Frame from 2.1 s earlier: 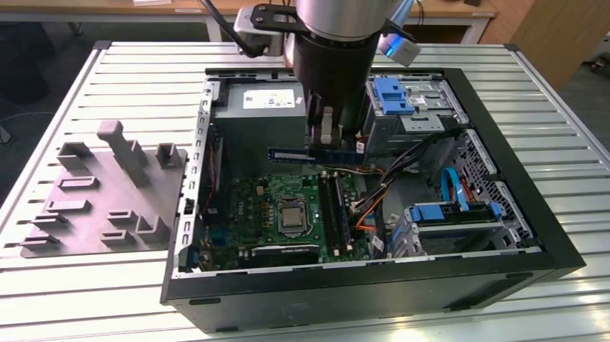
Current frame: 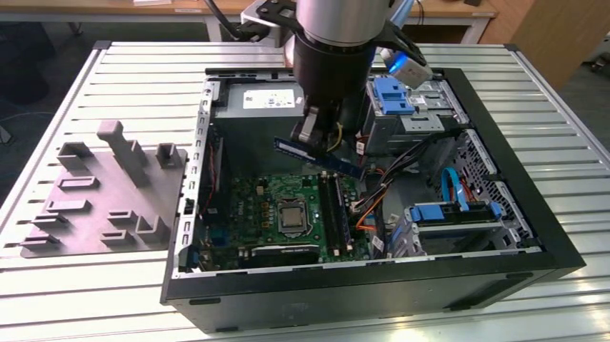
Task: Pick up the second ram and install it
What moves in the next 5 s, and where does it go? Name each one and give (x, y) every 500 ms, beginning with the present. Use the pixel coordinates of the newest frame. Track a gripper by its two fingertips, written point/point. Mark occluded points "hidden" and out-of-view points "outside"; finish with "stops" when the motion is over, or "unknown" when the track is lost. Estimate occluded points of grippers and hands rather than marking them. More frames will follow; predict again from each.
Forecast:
blue RAM stick: (319, 159) (320, 159) (321, 160) (321, 162) (322, 164) (323, 166) (323, 167) stops

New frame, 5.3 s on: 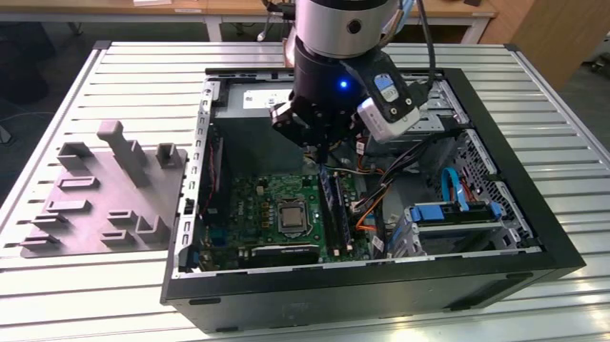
blue RAM stick: (323, 171) (323, 171) (323, 172) (323, 172) (325, 174) (327, 175) (328, 177) (330, 179) (331, 181) stops
gripper: (323, 164)/(322, 164) (323, 164)/(322, 164) (323, 164)/(322, 164) (323, 165)/(322, 165) (324, 166)/(323, 166) (327, 167)/(326, 167) (329, 169)/(328, 169) (329, 172)/(328, 172) (331, 173)/(330, 173) stops

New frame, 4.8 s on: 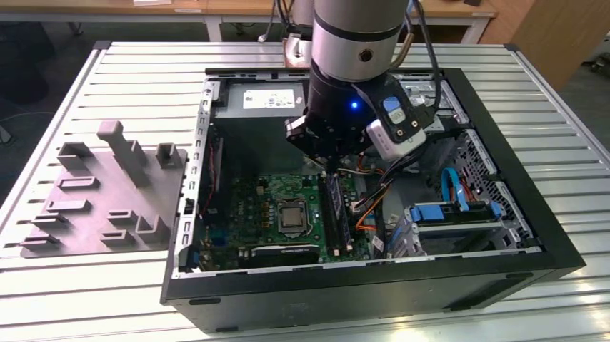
blue RAM stick: (334, 184) (333, 187) (333, 190) (332, 193) (332, 195) (332, 197) (332, 199) (332, 201) stops
gripper: (334, 173)/(333, 173) (333, 176)/(332, 177) (333, 180)/(332, 180) (332, 183)/(331, 183) (332, 186)/(331, 186) (332, 188)/(331, 188) (332, 192)/(331, 192) (332, 195)/(332, 195) (333, 197)/(332, 197) stops

